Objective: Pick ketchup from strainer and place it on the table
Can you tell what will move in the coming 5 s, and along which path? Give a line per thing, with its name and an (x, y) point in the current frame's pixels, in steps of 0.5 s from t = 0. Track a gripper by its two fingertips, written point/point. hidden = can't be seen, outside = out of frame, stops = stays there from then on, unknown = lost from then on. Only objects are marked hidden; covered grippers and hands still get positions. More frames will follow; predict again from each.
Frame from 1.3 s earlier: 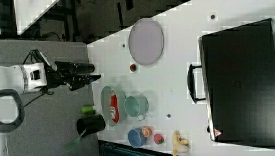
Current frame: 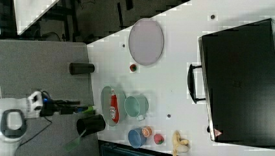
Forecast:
red ketchup bottle: (114, 107) (114, 107) (114, 107) (114, 107) (113, 107) (103, 102) (93, 98) (95, 91) (129, 80) (163, 82) (165, 84)
black two-finger robot gripper: (80, 103)/(88, 109) (88, 106)/(93, 109) (96, 109)/(100, 109) (105, 109)/(110, 110) (111, 109)/(116, 111) (101, 105)/(108, 107) (91, 102)/(99, 103) (92, 95)/(102, 96) (125, 84)/(135, 87) (161, 88)/(171, 91) (160, 88)/(170, 92)

